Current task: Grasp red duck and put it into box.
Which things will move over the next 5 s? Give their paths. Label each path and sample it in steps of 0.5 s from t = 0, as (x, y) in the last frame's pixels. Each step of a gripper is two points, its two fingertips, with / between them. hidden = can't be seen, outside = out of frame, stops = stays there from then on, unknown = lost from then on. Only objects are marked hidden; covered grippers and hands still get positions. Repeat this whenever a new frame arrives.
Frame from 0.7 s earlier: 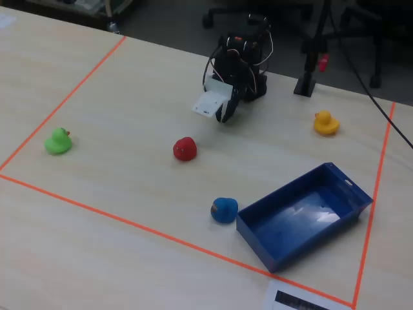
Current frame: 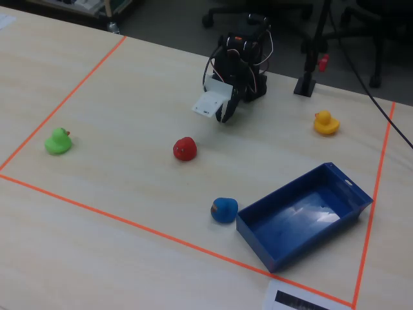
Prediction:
red rubber duck: (185, 149) (185, 149) (185, 149) (185, 149) (185, 149) (185, 148) (184, 143) (183, 138) (294, 145) (300, 189) (294, 212)
gripper: (221, 122)/(221, 123) (221, 122)/(221, 123) (221, 122)/(221, 123) (220, 122)/(221, 123) (191, 103)/(216, 115) (166, 140)/(187, 155) (174, 146)/(194, 161) (179, 142)/(182, 146) (302, 150)/(308, 151) (292, 196)/(306, 200) (244, 137)/(245, 137)

